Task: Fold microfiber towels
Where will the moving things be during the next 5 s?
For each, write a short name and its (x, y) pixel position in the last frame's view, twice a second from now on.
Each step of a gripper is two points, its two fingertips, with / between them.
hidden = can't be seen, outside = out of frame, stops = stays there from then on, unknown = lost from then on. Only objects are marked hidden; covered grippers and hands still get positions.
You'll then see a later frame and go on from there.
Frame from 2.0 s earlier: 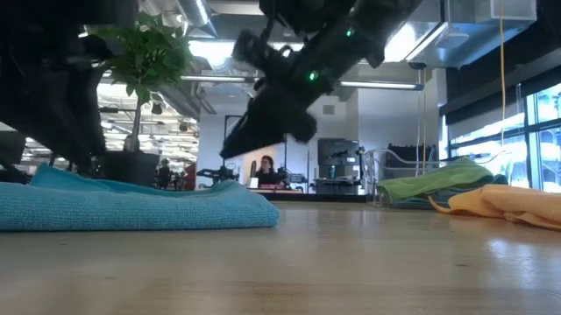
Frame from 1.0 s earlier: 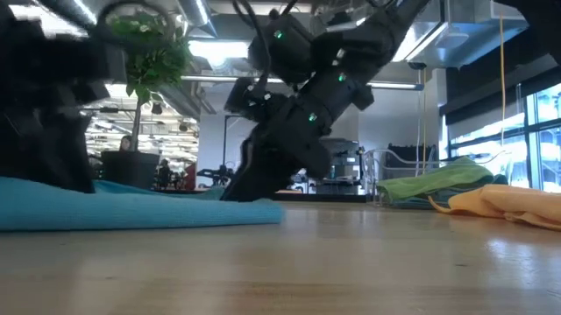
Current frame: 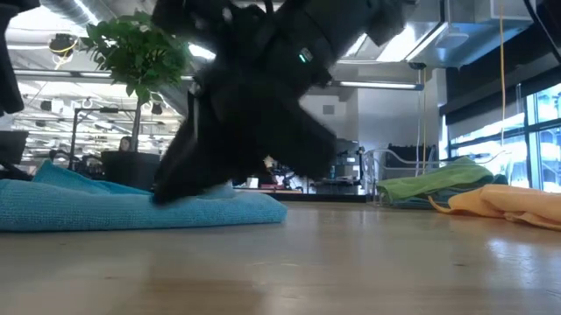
blue microfiber towel: (130, 204) (130, 204) (136, 202) (207, 196) (297, 142) (374, 104) (425, 140) (430, 164) (414, 147) (416, 147) (409, 145)
robot's left gripper: (14, 112)/outside (9, 106)/outside (9, 104)/outside (18, 101)/(0, 106) (22, 87)/(4, 90) (38, 63)/(22, 63) (41, 57)/(26, 56) (55, 47)/(42, 45) (255, 70)/(257, 79) (363, 70)/(366, 71) (370, 94)/(377, 98)
robot's right gripper: (162, 196)/(163, 175) (169, 231)/(171, 204) (175, 230)/(175, 219) (208, 214)/(208, 214) (298, 112)/(297, 111) (368, 77)/(368, 77) (407, 111)/(406, 111) (421, 156)/(421, 156) (403, 121)/(403, 121) (408, 124)/(408, 123) (399, 123)/(399, 122)

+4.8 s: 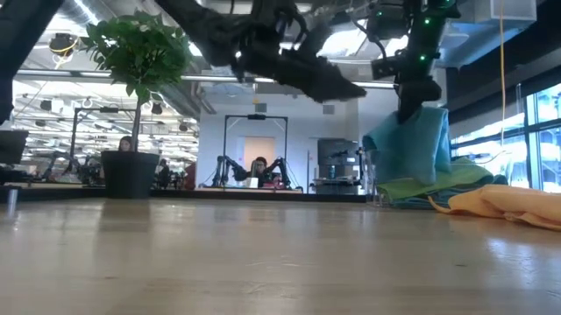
blue microfiber towel: (410, 146) (407, 143) (412, 132) (414, 131) (412, 140) (416, 140) (429, 137) (429, 148) (428, 158) (432, 165) (433, 168)
robot's left gripper: (361, 89)/(365, 92) (378, 108)/(390, 113) (380, 107)/(390, 111) (392, 104)/(392, 104) (392, 103)/(393, 103) (385, 108)/(385, 108) (399, 105)/(399, 105) (393, 123)/(393, 123) (374, 134)/(376, 135) (380, 131)/(384, 133) (383, 134)/(387, 136)
robot's right gripper: (401, 123)/(401, 123) (400, 117)/(400, 117) (409, 101)/(409, 101) (411, 104)/(411, 103) (420, 143)/(429, 141) (440, 128)/(441, 127) (464, 106)/(464, 106) (471, 133)/(470, 133) (466, 143)/(466, 142) (450, 144)/(450, 139) (447, 138)/(449, 128)

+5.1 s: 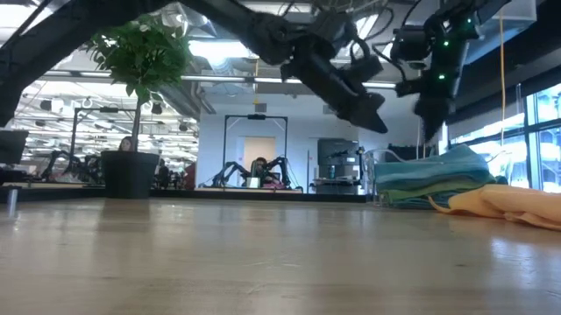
robot's left gripper: (381, 131)/(384, 133) (346, 84)/(348, 85) (314, 76)/(315, 76) (306, 80)/(307, 80) (309, 68)/(310, 68) (308, 64)/(309, 64) (302, 51)/(303, 50) (291, 17)/(292, 14) (249, 61)/(250, 58) (256, 39)/(256, 36) (274, 53)/(276, 52)
robot's right gripper: (428, 143)/(432, 136) (440, 184)/(444, 180) (415, 127)/(421, 126) (461, 151)/(470, 154) (463, 166)/(473, 163) (459, 162)/(469, 157) (432, 134)/(442, 132) (393, 128)/(398, 134) (422, 140)/(422, 148) (428, 153)/(431, 156) (425, 180)/(430, 176)

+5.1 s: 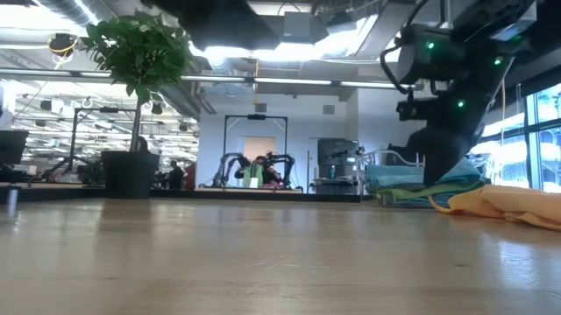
orange microfiber towel: (513, 205) (513, 205) (513, 205) (508, 206) (508, 206) (508, 206) (508, 206) (471, 198) (434, 196) (412, 208) (412, 208)
robot's left gripper: (276, 48)/(278, 46) (280, 40)/(281, 37) (280, 33)/(282, 30) (280, 33)/(281, 30) (277, 34)/(278, 31) (277, 34)/(278, 31) (277, 34)/(278, 31) (277, 34)/(278, 31) (269, 40)/(269, 38) (265, 70)/(263, 67) (224, 78)/(222, 80)
robot's right gripper: (427, 185)/(433, 180) (417, 201)/(429, 195) (433, 216)/(443, 212) (392, 190)/(392, 190) (402, 169)/(404, 168) (409, 200)/(418, 198) (421, 209)/(423, 208) (392, 185)/(392, 185) (328, 58)/(328, 58) (346, 76)/(345, 78) (271, 184)/(268, 178)

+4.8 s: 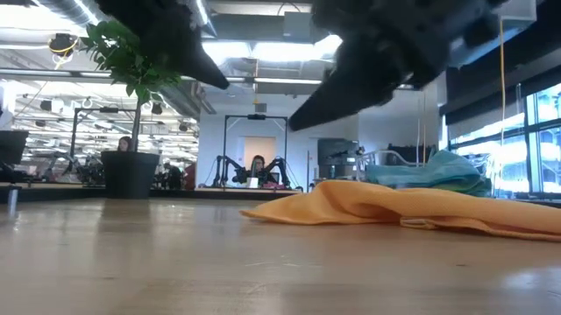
orange microfiber towel: (412, 208) (412, 208) (413, 208) (414, 208) (404, 186) (392, 159) (370, 154) (373, 149) (356, 147) stops
robot's left gripper: (226, 84)/(228, 87) (220, 68)/(218, 70) (221, 68)/(219, 70) (222, 68)/(221, 70) (224, 66)/(223, 68) (236, 26)/(232, 23) (260, 1)/outside (248, 52)/(244, 44) (227, 79)/(211, 58) (247, 135)/(240, 131) (254, 134)/(250, 128)
robot's right gripper: (295, 123)/(292, 127) (267, 223)/(266, 207) (281, 231)/(280, 227) (289, 248)/(292, 243) (282, 246)/(281, 246) (288, 50)/(288, 50) outside outside outside outside outside

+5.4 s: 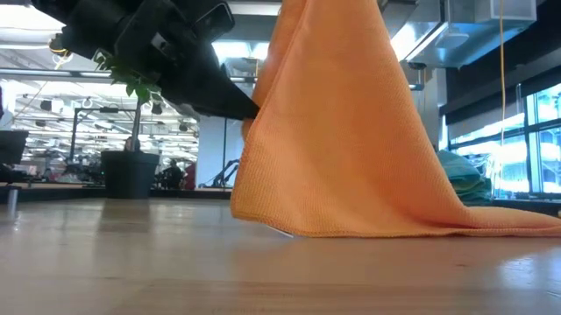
orange microfiber towel: (352, 144) (317, 130) (282, 115) (250, 111) (231, 153) (214, 185) (213, 180) (212, 176) stops
robot's left gripper: (262, 119)/(260, 116) (236, 125)/(236, 125) outside (198, 22)/(198, 22) (105, 91)/(105, 91) (81, 96)/(81, 96) (105, 89)/(105, 89) (49, 71)/(49, 71) (57, 80)/(57, 80) (63, 81)/(63, 81) (62, 80)/(62, 80)
robot's right gripper: outside outside outside (337, 26)/(337, 26) (501, 133)/(501, 133) (475, 126)/(460, 133) (313, 159)/(288, 173) (350, 225)/(330, 226) (413, 231)/(410, 231) (403, 165)/(368, 175) (482, 178)/(452, 187)

